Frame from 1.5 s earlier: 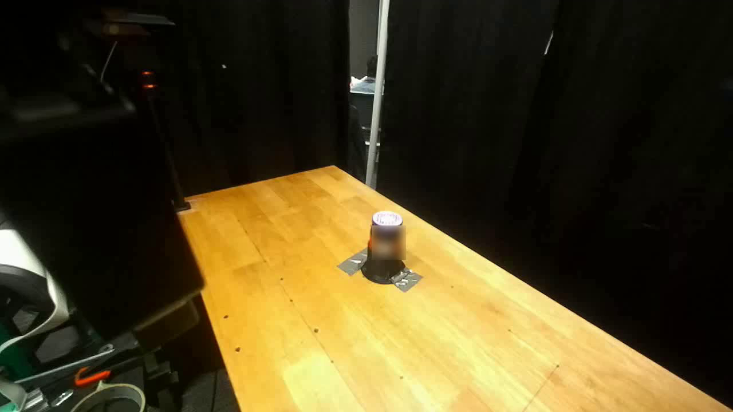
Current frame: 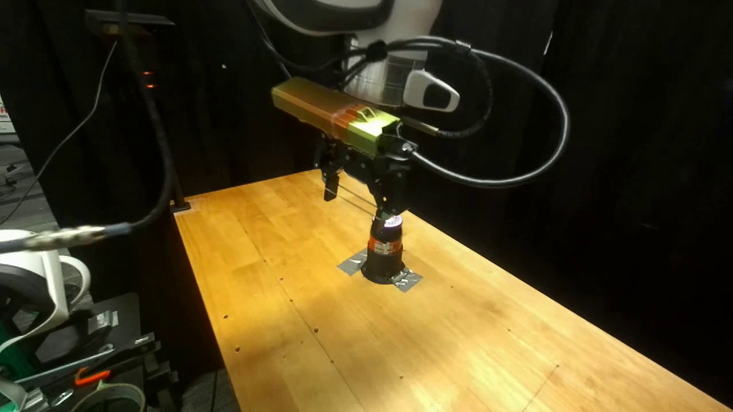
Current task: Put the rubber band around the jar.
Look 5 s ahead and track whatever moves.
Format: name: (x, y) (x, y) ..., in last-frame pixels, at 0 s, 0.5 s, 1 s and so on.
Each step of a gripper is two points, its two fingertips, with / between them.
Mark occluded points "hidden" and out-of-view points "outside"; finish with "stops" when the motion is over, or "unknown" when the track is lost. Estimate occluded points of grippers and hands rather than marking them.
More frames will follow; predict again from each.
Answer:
thin rubber band: (359, 200) (391, 209) (405, 210) (397, 215) (390, 223) (383, 228) (378, 233) (382, 235) stops
gripper: (375, 230)/(330, 202) (411, 229)/(373, 207) (424, 226)/(392, 205) (412, 232)/(383, 208) (404, 240)/(376, 219) (395, 248)/(365, 231) (388, 253)/(357, 236) (395, 256)/(375, 248) (386, 243)/(382, 242) (354, 239)/(348, 237) (356, 237)/(350, 235)

